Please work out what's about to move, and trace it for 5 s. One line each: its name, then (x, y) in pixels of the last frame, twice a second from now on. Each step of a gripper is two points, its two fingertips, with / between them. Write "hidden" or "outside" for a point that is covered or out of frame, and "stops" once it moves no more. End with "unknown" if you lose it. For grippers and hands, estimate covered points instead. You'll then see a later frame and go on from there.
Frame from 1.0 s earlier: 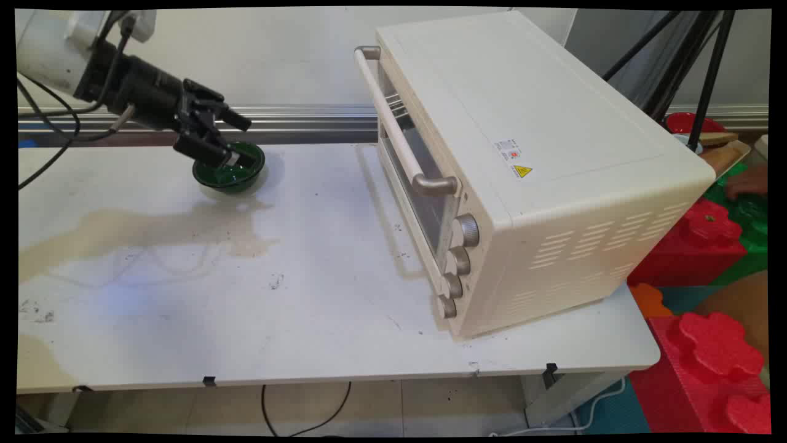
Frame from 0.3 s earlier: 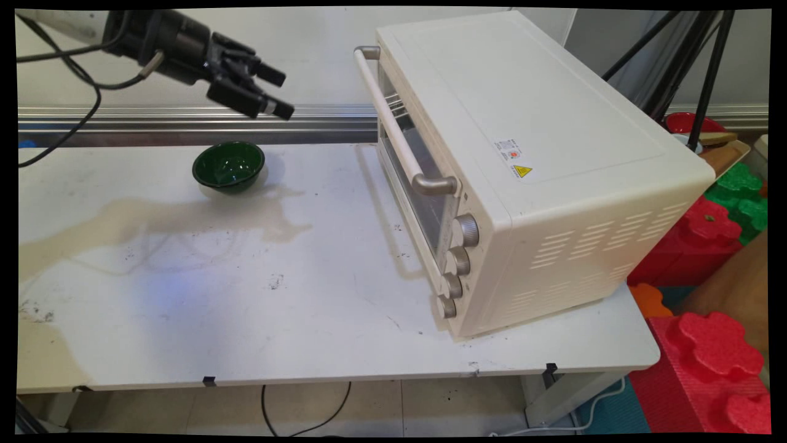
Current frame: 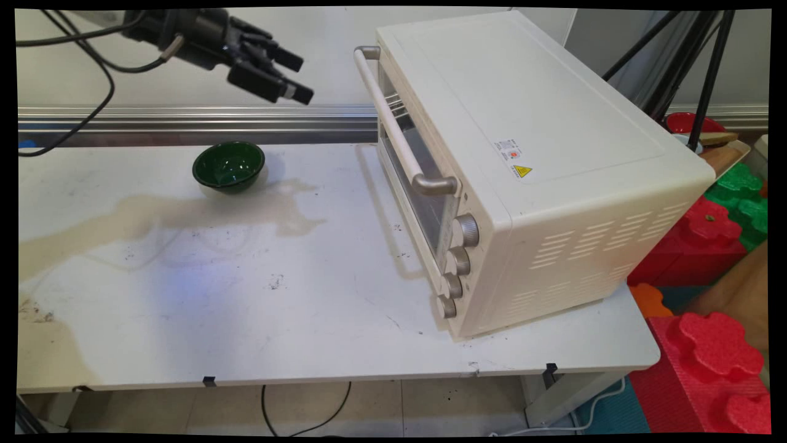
toaster oven door: (409, 158) (409, 158) (409, 158) (409, 158) (409, 158) (409, 158) (407, 159) (397, 163) (381, 172) (366, 182) (356, 193)
robot gripper: (310, 98)/(301, 65) (353, 83)/(338, 53) (378, 81)/(362, 55) (391, 85)/(377, 68) (397, 97)/(387, 84) (402, 110)/(396, 99) (405, 117)/(398, 107) (388, 130)/(383, 121) (360, 150)/(356, 141) (335, 171)/(331, 162) (315, 192)/(311, 182)

